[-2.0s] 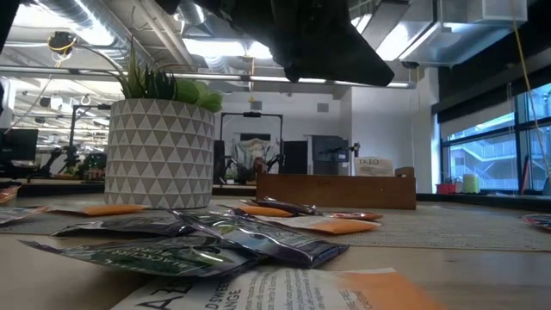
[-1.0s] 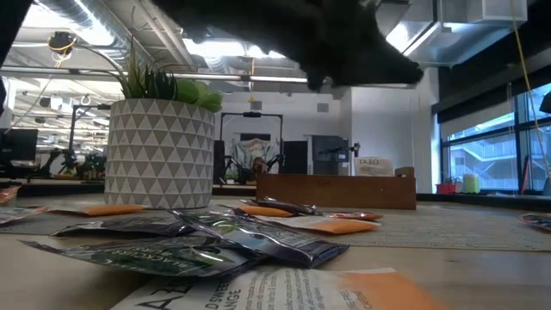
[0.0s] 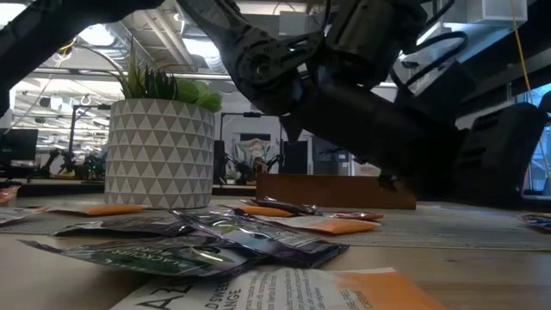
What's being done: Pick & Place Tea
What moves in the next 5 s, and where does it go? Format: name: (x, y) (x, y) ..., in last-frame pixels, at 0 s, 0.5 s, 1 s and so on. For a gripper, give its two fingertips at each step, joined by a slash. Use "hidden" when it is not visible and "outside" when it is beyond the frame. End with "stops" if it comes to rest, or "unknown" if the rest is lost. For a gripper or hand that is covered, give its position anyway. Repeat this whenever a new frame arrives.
robot's left gripper: (523, 202)/(524, 202) (537, 189)/(539, 189) outside outside outside outside outside (542, 195)/(544, 196) outside (545, 162)/(546, 162) (473, 131)/(474, 131)

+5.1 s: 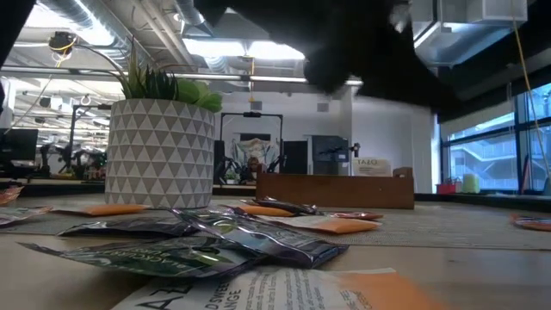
orange peach tea packet: hidden hidden hidden hidden hidden hidden hidden (427, 56) (428, 55) (422, 56) (416, 56)
robot's left gripper: (464, 103)/(464, 104) outside outside outside outside outside outside (438, 45)/(440, 43) (433, 57)/(435, 56) (431, 59)/(433, 56) (425, 62)/(430, 57)
robot's right gripper: outside outside outside outside outside outside outside outside (455, 13)/(430, 44) (454, 25)/(446, 35) (440, 44)/(439, 45)

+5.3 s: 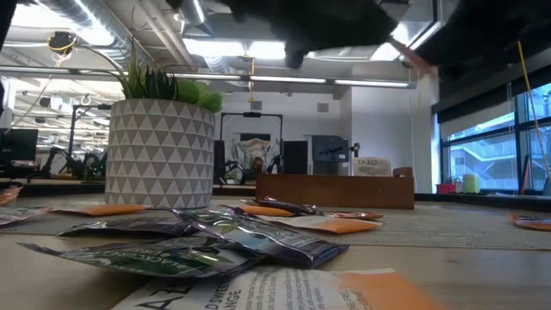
orange peach tea packet: (412, 57) (371, 107) (330, 157) stops
robot's left gripper: (391, 33)/(397, 22) outside outside outside outside outside outside (543, 182)/outside (524, 216)/(541, 218) (522, 220)/(538, 222) (522, 220)/(538, 222)
robot's right gripper: (408, 64)/(408, 64) (355, 117)/(355, 117) (340, 152)/(340, 152) (338, 158)/(338, 157) (339, 122)/(339, 123) (485, 140)/(480, 147) (542, 140)/(536, 148) (531, 140)/(531, 148) outside outside outside

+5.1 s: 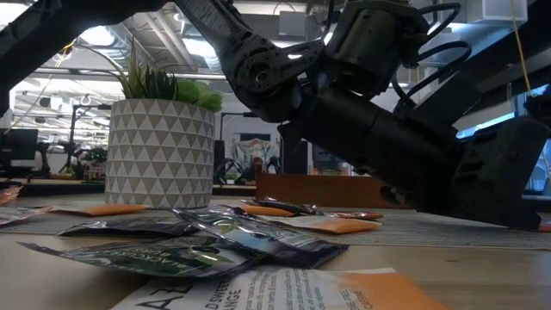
orange peach tea packet: (539, 224) (541, 223) (543, 223) (521, 187) (463, 99) (404, 102) (344, 127) (336, 152) (330, 173) (330, 183) (330, 183)
robot's left gripper: (521, 220)/(538, 222) (521, 221)/(537, 224) (519, 223)/(535, 225) (533, 111)/(548, 106) outside outside outside outside outside outside outside
robot's right gripper: outside outside outside outside (479, 70)/(479, 70) (386, 60)/(386, 60) (349, 111)/(349, 111) (334, 155)/(334, 155) (333, 162)/(334, 160) (349, 147)/(351, 145) (537, 106)/(523, 124)

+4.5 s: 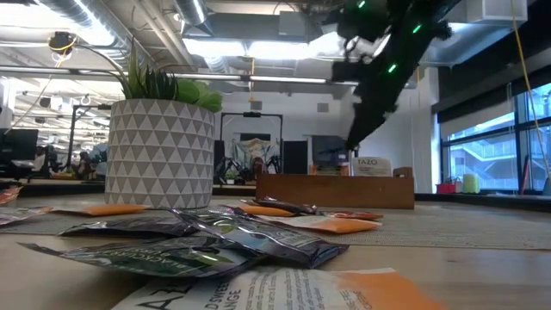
robot's right gripper: (349, 147)/(351, 145) (537, 106)/(523, 124) outside outside outside outside outside outside outside outside outside

